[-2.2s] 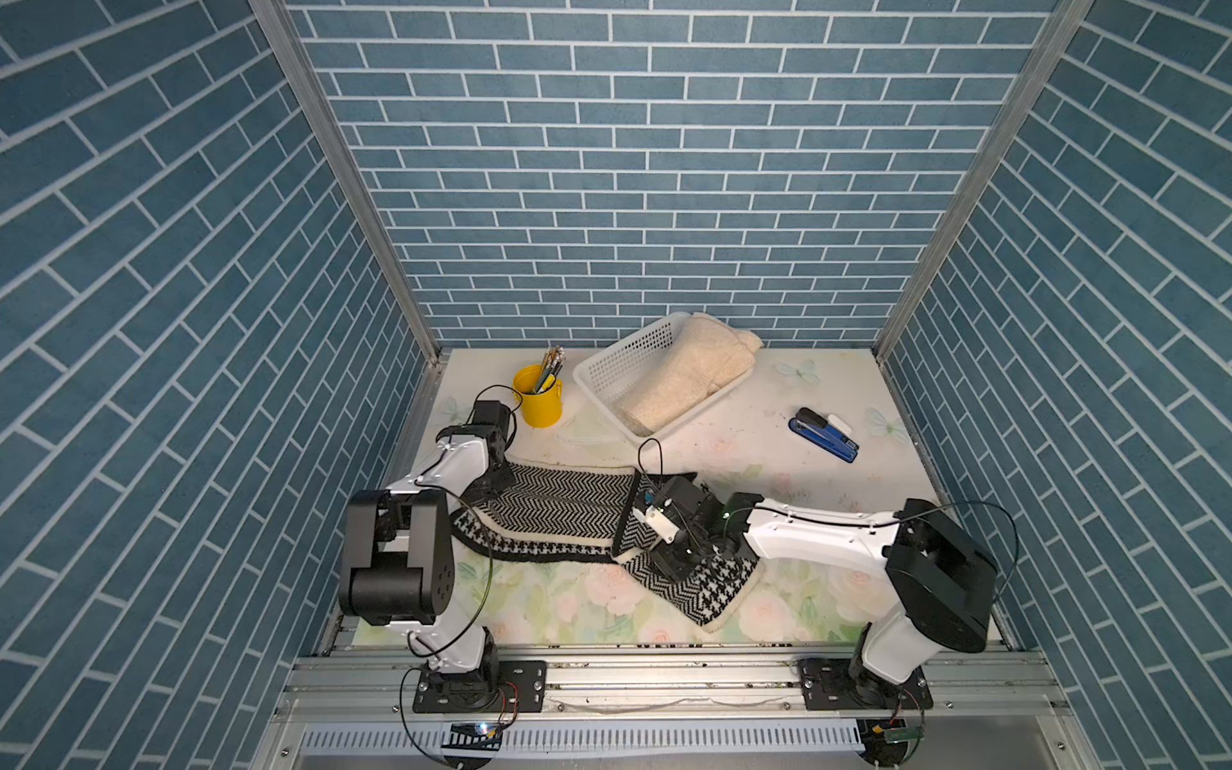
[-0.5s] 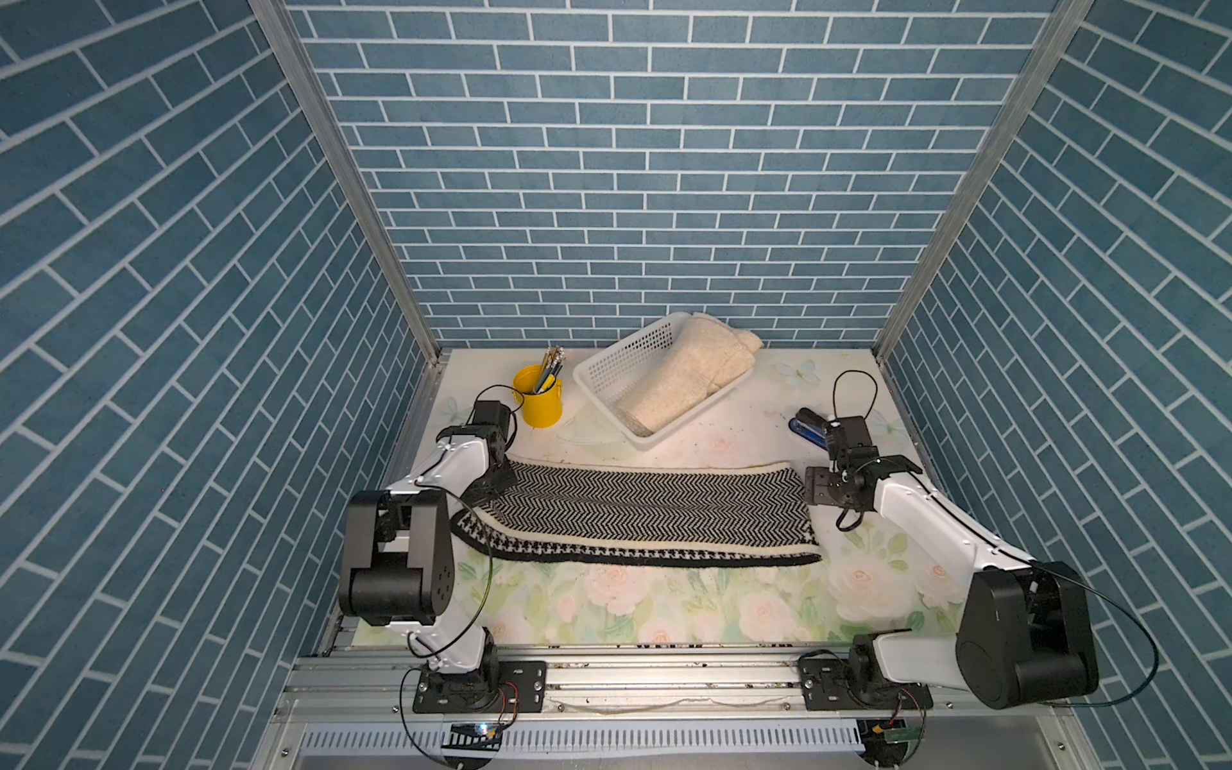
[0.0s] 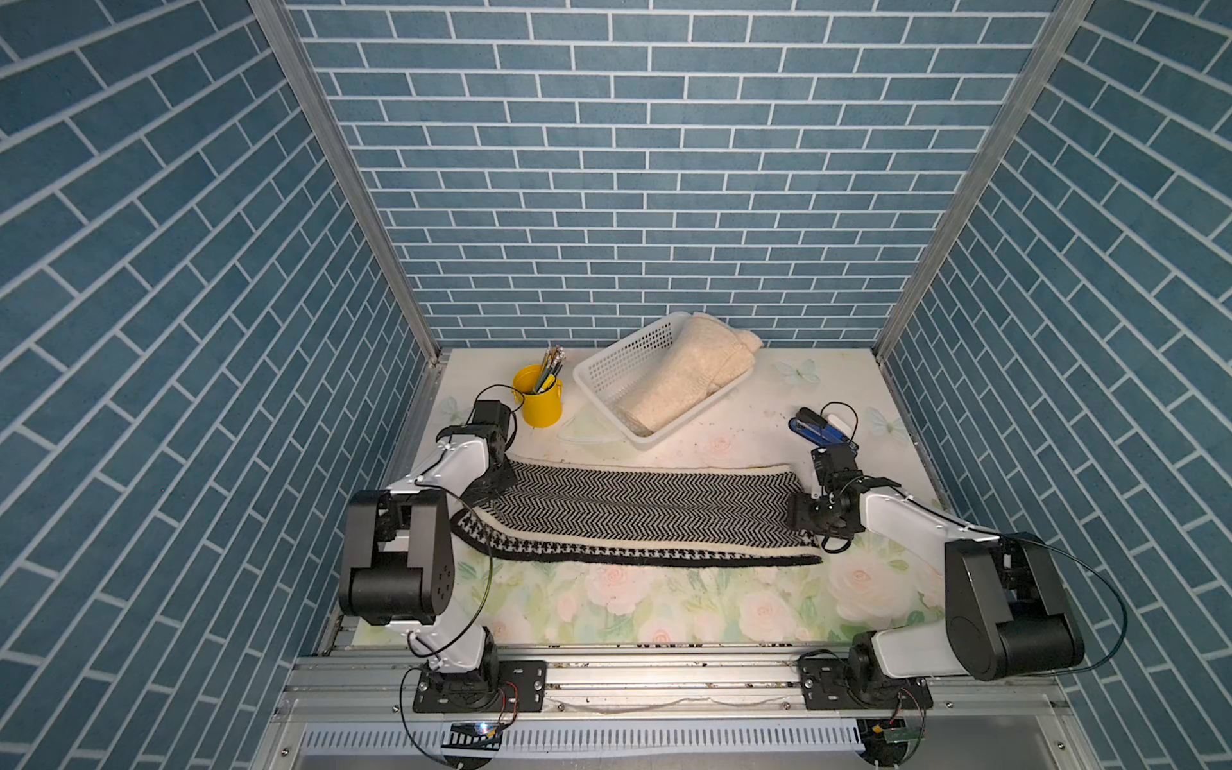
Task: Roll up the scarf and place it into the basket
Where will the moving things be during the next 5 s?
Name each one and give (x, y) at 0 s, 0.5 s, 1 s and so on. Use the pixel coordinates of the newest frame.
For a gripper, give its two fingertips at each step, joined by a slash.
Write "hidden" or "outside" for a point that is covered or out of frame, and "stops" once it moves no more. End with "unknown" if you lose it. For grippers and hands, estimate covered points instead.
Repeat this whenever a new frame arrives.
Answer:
black-and-white patterned scarf: (637, 512) (660, 514) (645, 510) (617, 509) (599, 513) (598, 514) (601, 510) (601, 510) (603, 511) (612, 514) (622, 517)
robot's left gripper: (484, 495)/(487, 495) (506, 505)/(509, 504) (502, 462)/(544, 435) (419, 480)/(461, 443) (407, 484)/(451, 447) (414, 487)/(458, 451) (465, 504)/(507, 474) (514, 489)/(552, 463) (507, 512)/(542, 487) (530, 455)/(566, 435) (666, 475)/(675, 473)
robot's right gripper: (789, 519)/(824, 526) (822, 514)/(823, 514) (824, 462)/(825, 462) (623, 473)/(624, 473) (533, 488)/(536, 487) (517, 483)/(537, 474) (597, 454)/(629, 445) (686, 513)/(704, 510) (674, 519)/(693, 517) (668, 521)/(669, 520) (694, 530)/(695, 530)

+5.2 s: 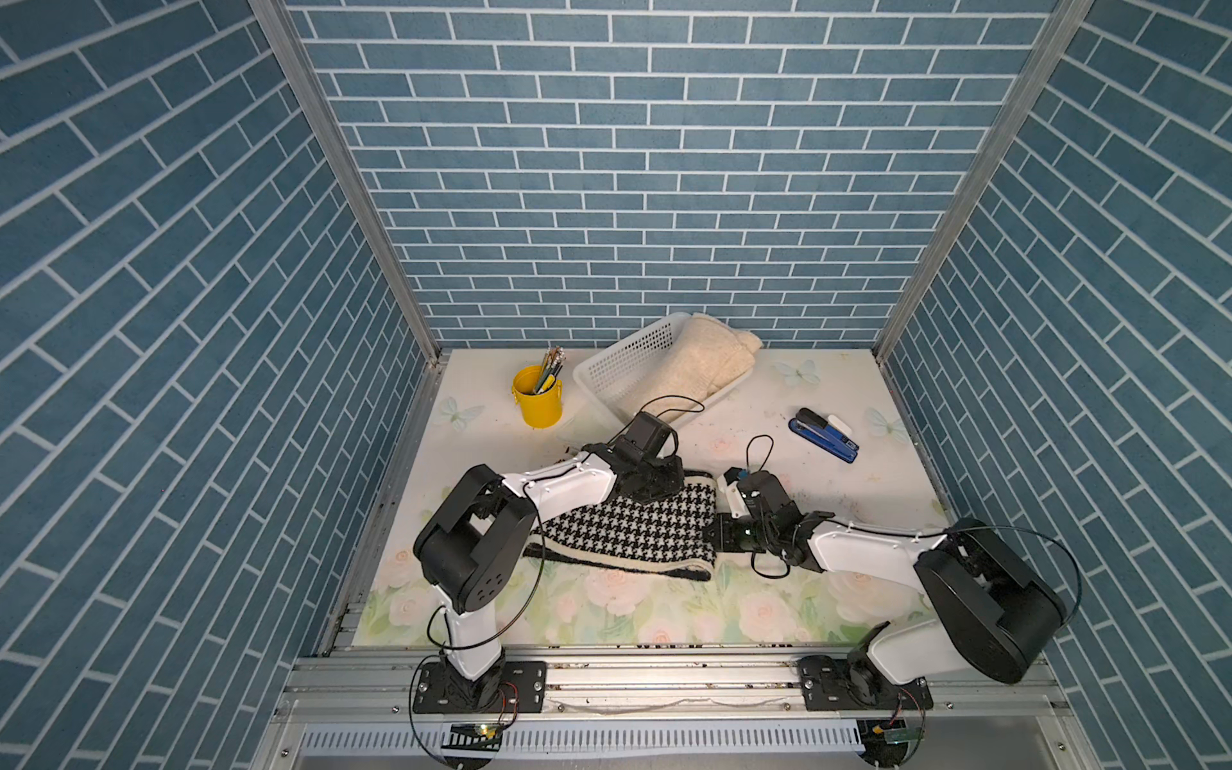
black-and-white patterned scarf: (626, 518) (632, 516) (633, 518) (632, 518) (628, 517) (619, 516) (609, 515) (606, 514) stops
robot's left gripper: (682, 485)/(683, 485) (699, 506)/(700, 505) (696, 508)/(697, 508) (692, 513)/(693, 513) (686, 519)/(687, 519) (669, 513)/(670, 513) (634, 485)/(635, 485) (654, 504)/(655, 504) (653, 508)/(654, 508) (650, 509)/(651, 509) (633, 514)/(634, 513)
robot's right gripper: (705, 532)/(706, 532) (709, 525)/(730, 525) (739, 544)/(740, 544) (717, 530)/(717, 530) (705, 529)/(706, 529) (686, 524)/(687, 524) (662, 518)/(663, 518) (654, 516)/(654, 516) (668, 518)/(668, 518) (682, 526)/(683, 525) (657, 529)/(657, 529)

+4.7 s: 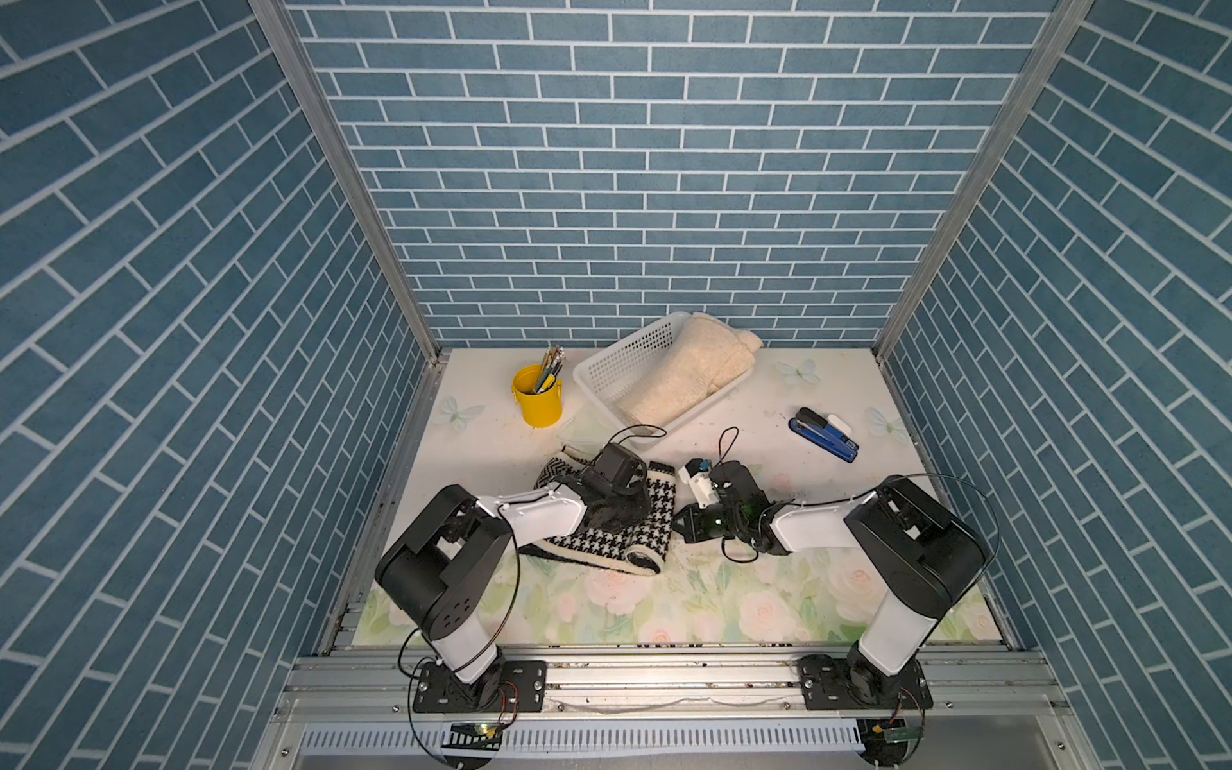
black-and-white patterned scarf: (604, 512) (593, 512) (581, 512) (580, 512) (578, 511) (567, 509) (561, 507) (563, 506) stops
robot's left gripper: (646, 510)/(647, 510) (625, 513)/(626, 513) (591, 510)/(592, 509) (585, 514)/(585, 514) (609, 514)/(610, 513) (554, 499)/(555, 498) (565, 491)/(568, 490) (573, 499)/(574, 498) (570, 499)/(571, 498) (560, 499)/(561, 499) (562, 507)/(563, 507)
robot's right gripper: (669, 524)/(670, 524) (647, 522)/(647, 522) (621, 507)/(621, 507) (611, 504)/(612, 504) (614, 504)/(614, 504) (590, 503)/(590, 503) (571, 502)/(571, 502) (576, 500)/(576, 500) (611, 494)/(612, 493) (616, 516)/(616, 516) (598, 519)/(598, 519)

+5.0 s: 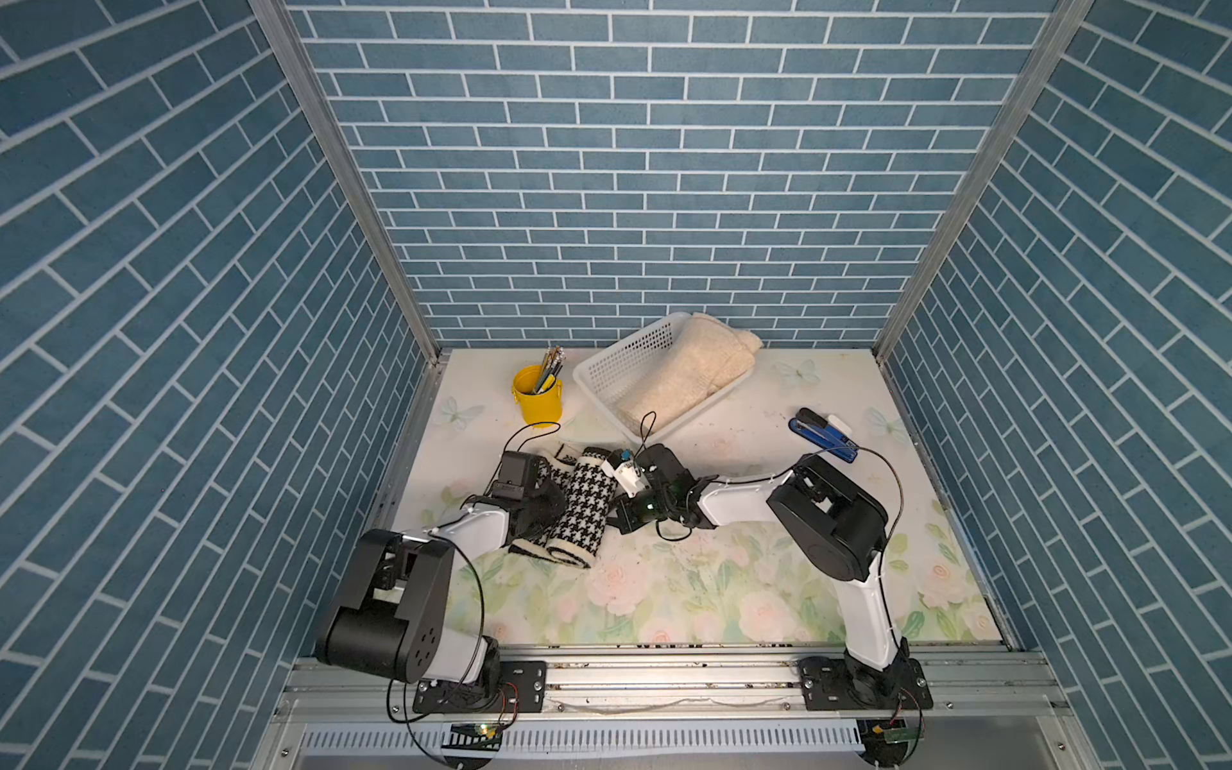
black-and-white patterned scarf: (572, 506) (620, 517) (625, 512) (613, 503) (600, 495) (590, 489) (589, 487) (602, 488) (624, 491) (649, 501) (658, 494)
robot's left gripper: (562, 507)/(563, 507) (636, 513)/(637, 512) (630, 494)/(632, 492) (606, 500)/(608, 498) (575, 475)/(577, 473) (563, 477)/(565, 475) (564, 474)/(567, 472) (582, 478)/(584, 476) (598, 482)/(600, 481) (629, 499)/(631, 498) (640, 516)/(642, 516)
robot's right gripper: (598, 519)/(598, 519) (642, 536)/(642, 536) (644, 529)/(644, 528) (623, 511)/(624, 511) (603, 496)/(604, 495) (583, 483)/(583, 483) (582, 482)/(582, 481) (604, 491)/(616, 485) (639, 523)/(669, 518) (634, 510)/(655, 517) (648, 512)/(657, 518)

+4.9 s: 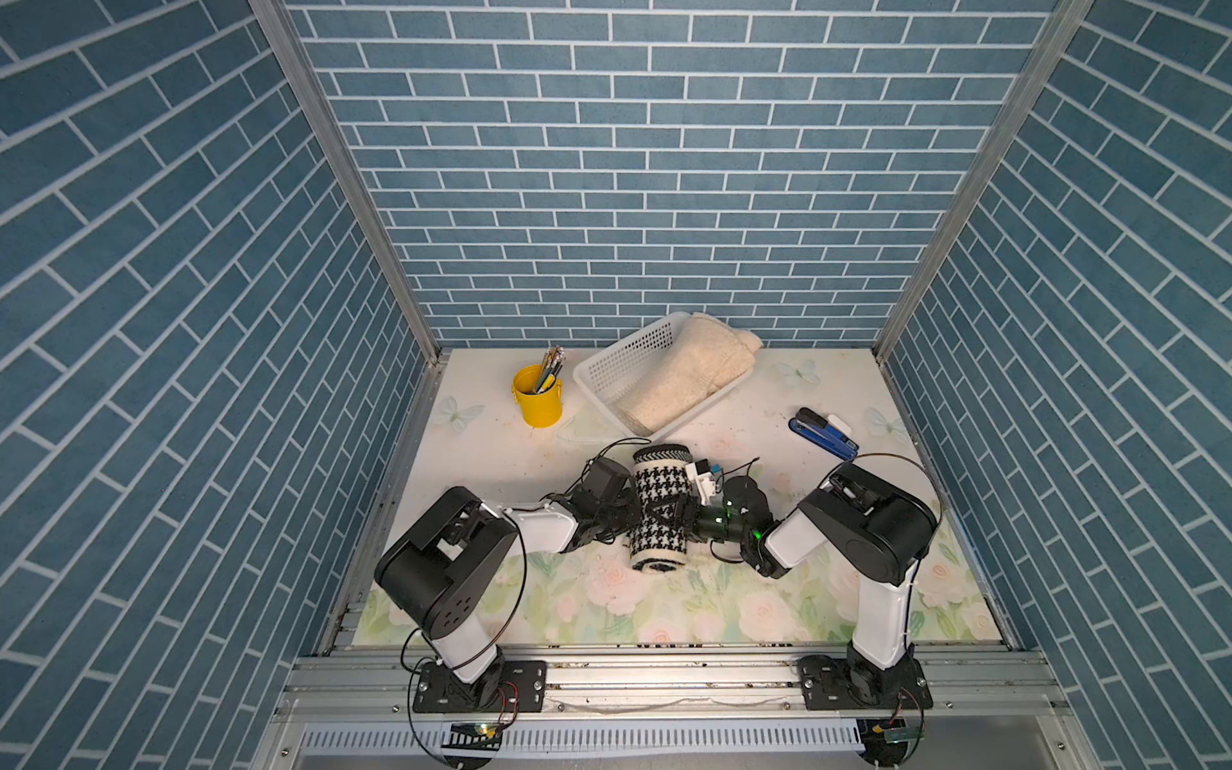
black-and-white patterned scarf: (660, 506) (647, 446) (633, 386) (629, 359) (633, 355) (636, 353) (638, 356) (640, 359) (645, 361) stops
robot's left gripper: (640, 515)/(642, 514) (632, 521)/(633, 520) (560, 481)/(562, 480) (560, 499)/(563, 498) (557, 501)/(560, 499) (556, 503)/(558, 501) (557, 500)/(560, 499) (555, 499)/(557, 498) (555, 500)/(557, 498) (543, 489)/(549, 485) (451, 473)/(499, 447)
robot's right gripper: (646, 508)/(658, 517) (648, 515)/(652, 516) (627, 395)/(630, 395) (620, 358)/(622, 361) (628, 343)/(640, 357) (626, 334)/(648, 355) (647, 277)/(654, 280) (651, 342)/(651, 343) (672, 336)/(672, 336) (699, 316)/(714, 318) (785, 350)/(829, 357)

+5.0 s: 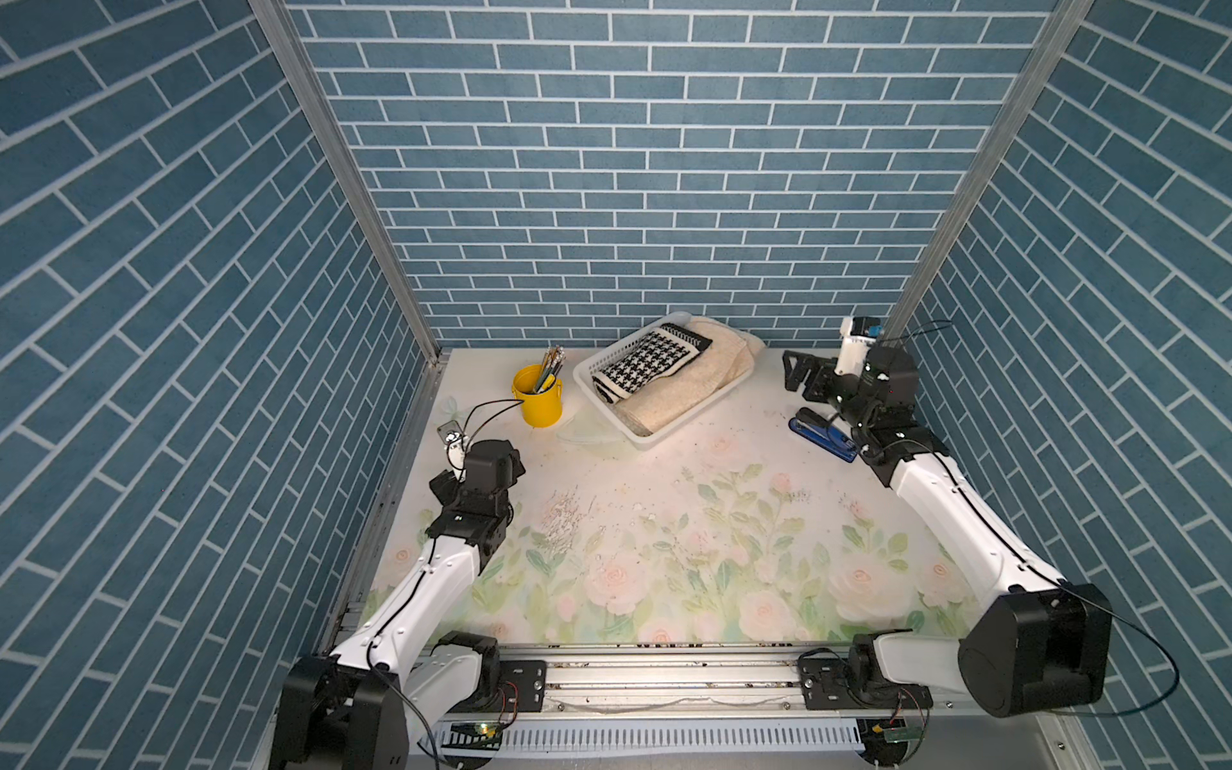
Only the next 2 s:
robot's left gripper: (451, 473)/(499, 447) (443, 482)/(492, 463) (470, 453)/(519, 446) stops
robot's right gripper: (785, 350)/(829, 357) (826, 419)/(870, 434) (836, 465)/(883, 480) (821, 450)/(871, 457) (819, 449)/(869, 453)

